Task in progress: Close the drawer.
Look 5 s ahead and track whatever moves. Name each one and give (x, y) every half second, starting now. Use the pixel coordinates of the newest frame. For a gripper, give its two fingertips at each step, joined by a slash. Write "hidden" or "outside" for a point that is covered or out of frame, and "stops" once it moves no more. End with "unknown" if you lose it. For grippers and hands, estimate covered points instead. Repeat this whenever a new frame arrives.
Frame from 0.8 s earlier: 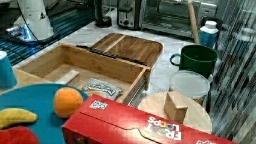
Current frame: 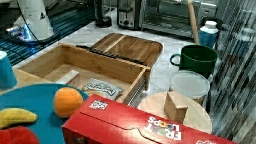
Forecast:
wooden drawer with black handle: (89, 76) (89, 76) (89, 76) (89, 76) (89, 76) (89, 76) (89, 76) (88, 77) (87, 78) (81, 83) (68, 95)
Deep River snack bag: (102, 91) (102, 91) (102, 91) (102, 91) (102, 91) (102, 91) (102, 91) (101, 91) (100, 93) (95, 97) hidden
small white and red box: (68, 80) (68, 80) (68, 80) (68, 80) (68, 80) (68, 80) (68, 80) (67, 81) (65, 82) (59, 87) hidden
robot gripper: outside outside (128, 15)/(131, 14) (128, 22)/(131, 20) (129, 32)/(131, 31) (123, 43)/(124, 42) (113, 55)/(114, 53) (112, 56)/(114, 55) (111, 58)/(113, 56) (108, 61)/(110, 60) (98, 72)/(100, 70)

